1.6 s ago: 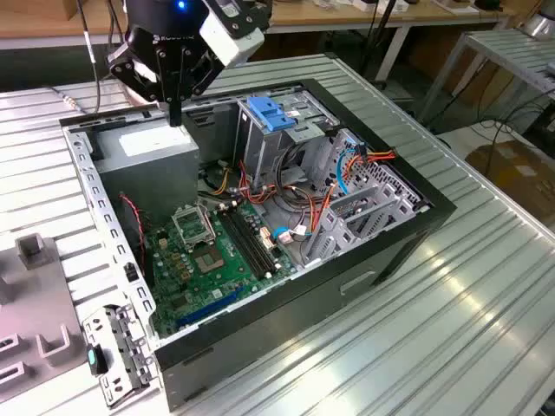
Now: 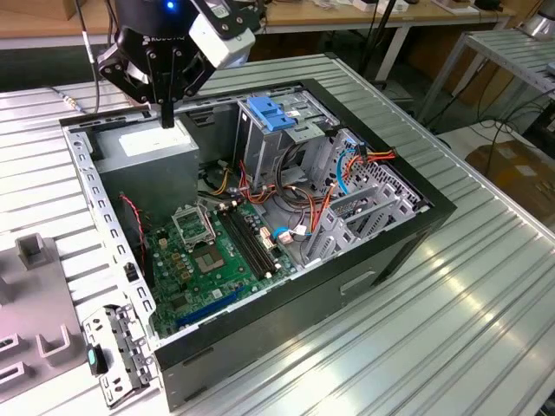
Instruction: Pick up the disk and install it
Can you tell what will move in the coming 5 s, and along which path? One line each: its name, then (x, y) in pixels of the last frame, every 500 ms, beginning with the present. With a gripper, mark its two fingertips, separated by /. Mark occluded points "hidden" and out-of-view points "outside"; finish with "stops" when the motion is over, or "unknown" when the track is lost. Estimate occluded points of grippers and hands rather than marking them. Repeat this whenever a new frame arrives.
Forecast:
gripper: (170, 126)/(169, 126) (167, 126)/(167, 126) (166, 127)/(166, 127) (164, 127)/(164, 127) (163, 127)/(162, 128) (160, 128)/(160, 128) (157, 129)/(157, 129) (154, 130)/(153, 130) (151, 130)/(151, 130) (149, 131)/(148, 131) (146, 132)/(145, 132)

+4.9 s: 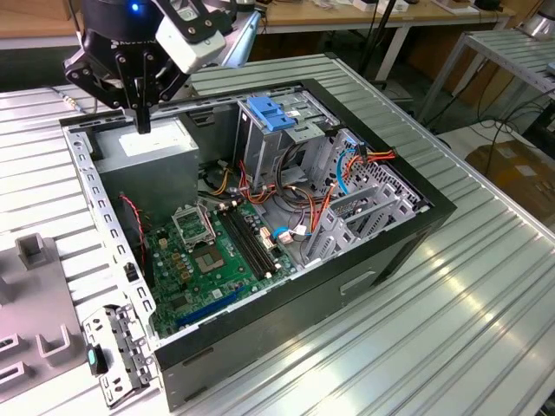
gripper: (147, 131)/(146, 132) (144, 132)/(143, 132) (141, 133)/(141, 133) (139, 133)/(138, 133) (135, 134)/(134, 134) (128, 136)/(127, 136) (119, 138)/(118, 138) (112, 140)/(111, 140) (106, 141)/(105, 141) (97, 144)/(96, 144) (90, 145)/(89, 145)

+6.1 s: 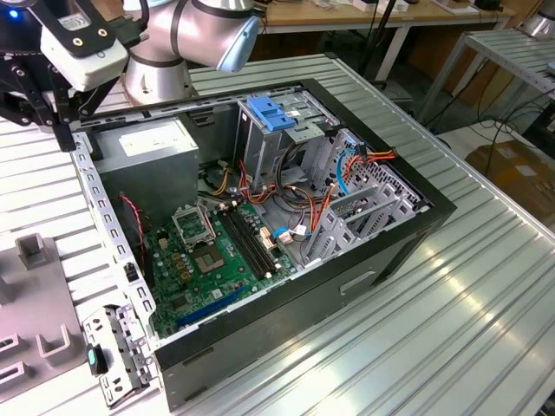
gripper: (72, 149)/(71, 150) (65, 151)/(65, 151) (60, 152)/(60, 153) (54, 154)/(53, 154) (45, 156)/(44, 156) (37, 158)/(36, 158) (27, 160)/(26, 160) (17, 163)/(16, 163) (7, 165)/(6, 166) outside outside

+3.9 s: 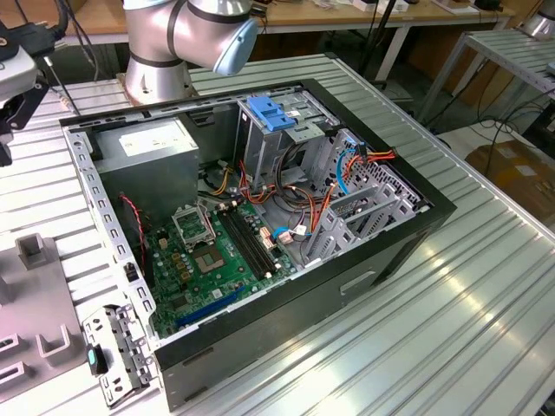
gripper: (9, 165)/(8, 165) outside outside outside outside outside outside outside outside outside outside

